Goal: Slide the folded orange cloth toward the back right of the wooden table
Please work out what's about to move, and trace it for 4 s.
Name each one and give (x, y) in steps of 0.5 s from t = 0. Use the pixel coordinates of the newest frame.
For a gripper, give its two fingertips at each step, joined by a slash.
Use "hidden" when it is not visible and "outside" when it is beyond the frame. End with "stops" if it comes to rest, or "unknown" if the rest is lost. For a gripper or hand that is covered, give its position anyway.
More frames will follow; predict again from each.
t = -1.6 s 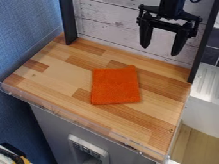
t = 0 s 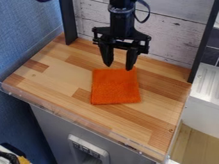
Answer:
folded orange cloth: (116, 86) (116, 86) (116, 86) (116, 86) (117, 84) (123, 80) (131, 78) (134, 77) (125, 76)
black robot gripper: (108, 66)/(128, 70) (111, 77)/(121, 79) (112, 87)/(116, 87) (111, 93)/(115, 93) (113, 91)/(117, 91) (120, 87)/(123, 88) (127, 84)/(130, 85) (130, 83)/(133, 84) (119, 79)/(134, 83)

